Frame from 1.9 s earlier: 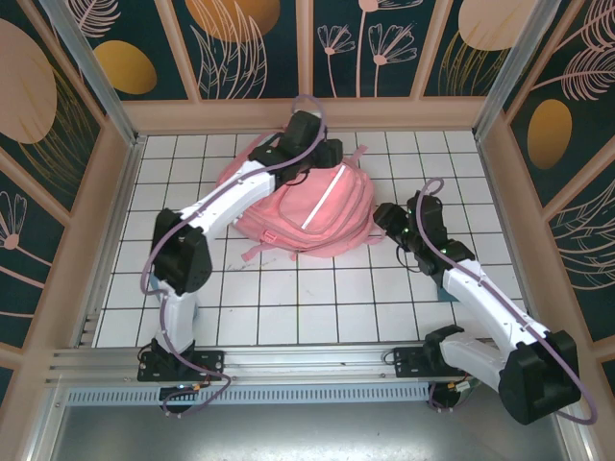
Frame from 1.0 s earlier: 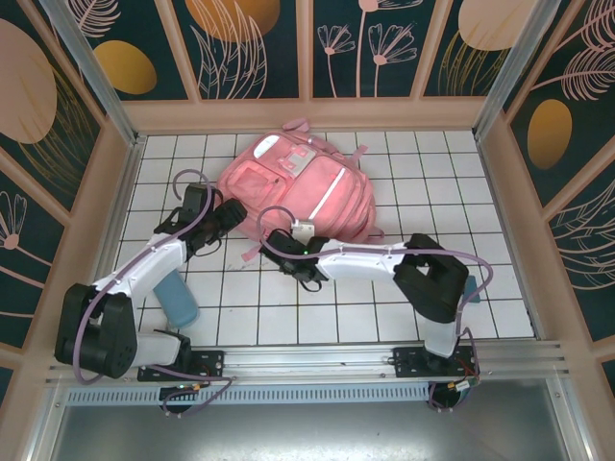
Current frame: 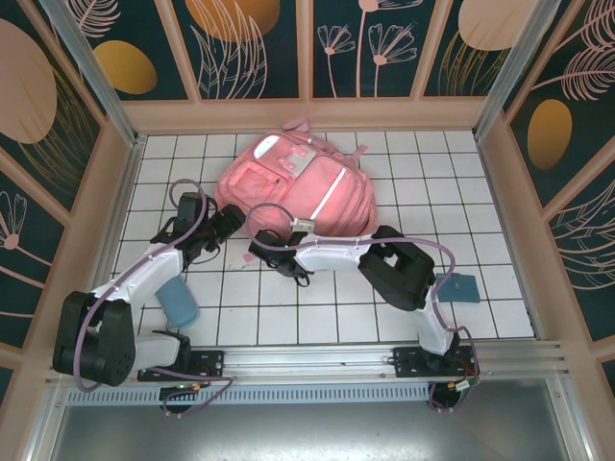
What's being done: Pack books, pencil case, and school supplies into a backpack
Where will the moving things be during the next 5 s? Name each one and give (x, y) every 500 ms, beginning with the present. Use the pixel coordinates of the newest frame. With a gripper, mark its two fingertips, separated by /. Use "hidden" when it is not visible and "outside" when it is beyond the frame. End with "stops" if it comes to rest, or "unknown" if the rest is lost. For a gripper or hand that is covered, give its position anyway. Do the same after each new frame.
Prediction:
pink backpack: (298, 192) (295, 192) (295, 192) (296, 192) (297, 192) (297, 192) (297, 192) (297, 192) (298, 191) (296, 190) (280, 190)
robot's left gripper: (226, 231)/(243, 215) (243, 245)/(253, 231) (268, 250)/(273, 239) (275, 240)/(277, 235) (278, 237)/(279, 235) (279, 237)/(279, 236) (278, 238)/(278, 236) (278, 237)/(279, 236) (280, 237)/(281, 235) (275, 232)/(276, 231) (250, 239)/(260, 224)
robot's right gripper: (299, 252)/(302, 253) (292, 254)/(294, 254) (289, 255)/(291, 255) (292, 256)/(294, 256) (310, 253)/(312, 253) (331, 251)/(336, 252) (326, 251)/(337, 251) (332, 248)/(335, 248) (340, 246)/(341, 246) (332, 244)/(333, 244) (280, 247)/(280, 247)

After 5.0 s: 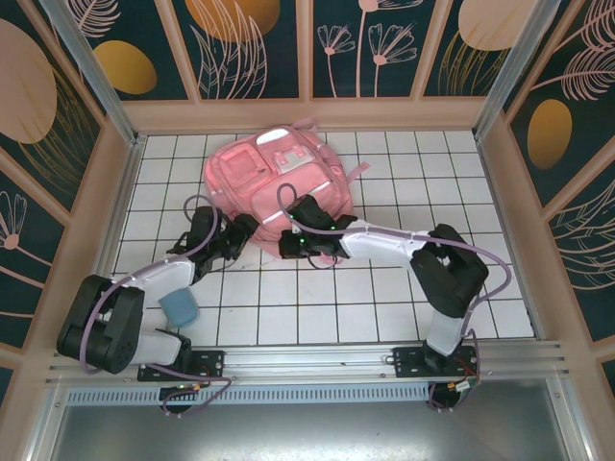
pink backpack: (280, 190) (280, 190) (280, 190) (279, 190) (278, 190) (278, 190) (278, 190) (279, 189) (276, 194) (269, 197) (267, 197)
robot's left gripper: (250, 239)/(260, 224) (261, 244)/(266, 232) (266, 240)/(266, 238) (268, 238)/(269, 236) (263, 238)/(264, 237) (263, 238)/(263, 236) (262, 238)/(263, 236) (262, 236)/(263, 235) (246, 242)/(256, 231) (218, 247)/(232, 231) (240, 250)/(245, 239)
robot's right gripper: (281, 247)/(281, 247) (273, 247)/(274, 247) (290, 252)/(291, 252) (311, 239)/(312, 239) (331, 236)/(340, 235) (305, 251)/(316, 246) (305, 246)/(308, 245) (335, 234)/(335, 234) (320, 241)/(321, 241) (262, 249)/(262, 249) (257, 252)/(257, 252)

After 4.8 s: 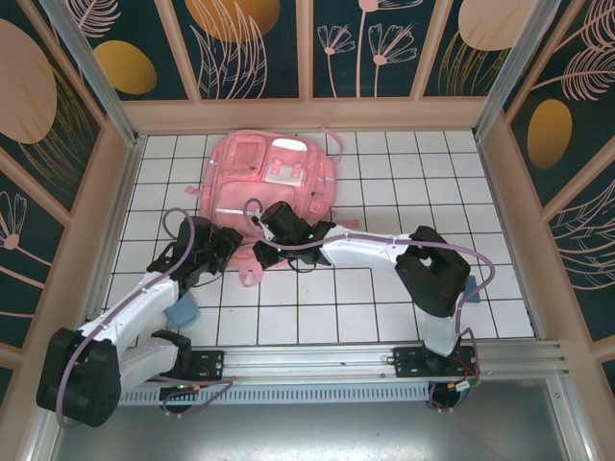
pink backpack: (267, 197) (267, 197) (269, 195) (270, 194) (275, 197) (283, 201) (291, 206) (291, 206) (290, 206) (286, 206) (283, 206)
robot's left gripper: (235, 251)/(243, 237) (243, 249)/(244, 246) (248, 243)/(248, 242) (244, 240)/(244, 240) (243, 245)/(244, 245) (251, 250)/(253, 249) (250, 230)/(268, 226) (293, 225)/(316, 233) (301, 226)/(318, 236) (299, 218)/(301, 219) (288, 214)/(289, 215)
robot's right gripper: (256, 250)/(256, 249) (259, 255)/(259, 254) (293, 242)/(293, 242) (331, 216)/(332, 216) (337, 207)/(337, 206) (352, 223)/(352, 223) (351, 215)/(373, 214) (366, 200)/(395, 203) (371, 204)/(399, 209) (357, 203)/(380, 204) (333, 197)/(344, 192)

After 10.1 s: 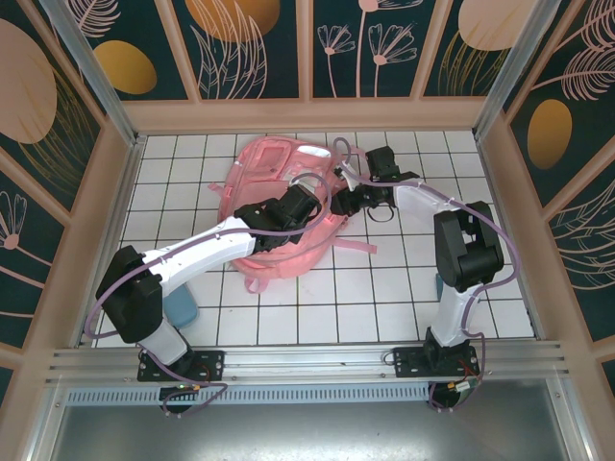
pink backpack: (285, 206) (285, 206) (283, 206) (279, 206) (274, 206) stops
robot's left gripper: (291, 214)/(293, 215) (291, 213)/(293, 214) (288, 213)/(290, 213) (269, 212)/(271, 213) (268, 211)/(270, 212) (269, 212)/(270, 213) (269, 212)/(271, 213) (269, 210)/(271, 211) (271, 210)/(273, 211) (266, 212)/(268, 212) (264, 212)/(265, 213)
robot's right gripper: (326, 205)/(328, 203) (332, 196)/(332, 196) (328, 203)/(335, 197) (314, 204)/(320, 197) (310, 207)/(316, 200) (311, 207)/(311, 207) (307, 211)/(311, 205) (313, 200)/(313, 200) (316, 203)/(316, 203) (310, 197)/(322, 190) (304, 208)/(312, 204)

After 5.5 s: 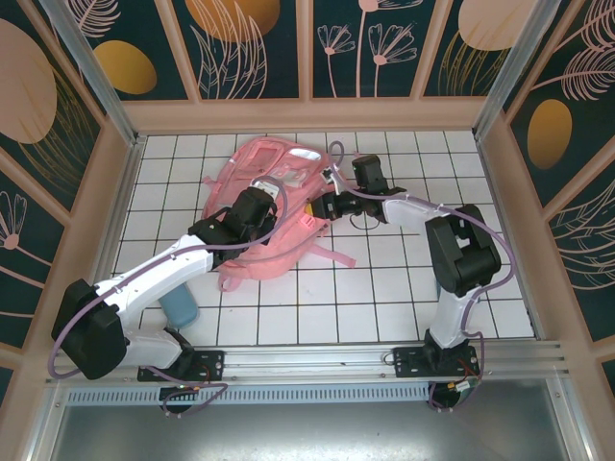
pink backpack: (270, 206) (270, 206) (271, 206) (271, 206) (270, 206) (270, 206) (270, 206) (270, 206) (283, 201) (299, 195) (304, 193)
robot's left gripper: (264, 212)/(265, 213) (263, 211)/(265, 212) (266, 213)/(268, 214) (266, 213)/(268, 214) (267, 213)/(268, 214) (267, 211)/(269, 212) (268, 212)/(270, 213) (272, 217)/(274, 218) (292, 208)/(294, 208) (315, 195)/(316, 195) (311, 196)/(312, 197)
robot's right gripper: (307, 208)/(309, 207) (312, 203)/(312, 203) (318, 199)/(318, 199) (309, 201)/(319, 194) (307, 205)/(312, 201) (310, 204)/(310, 204) (314, 202)/(314, 202) (299, 221)/(299, 221) (315, 218)/(315, 218) (307, 238)/(307, 237) (340, 206)/(354, 206)

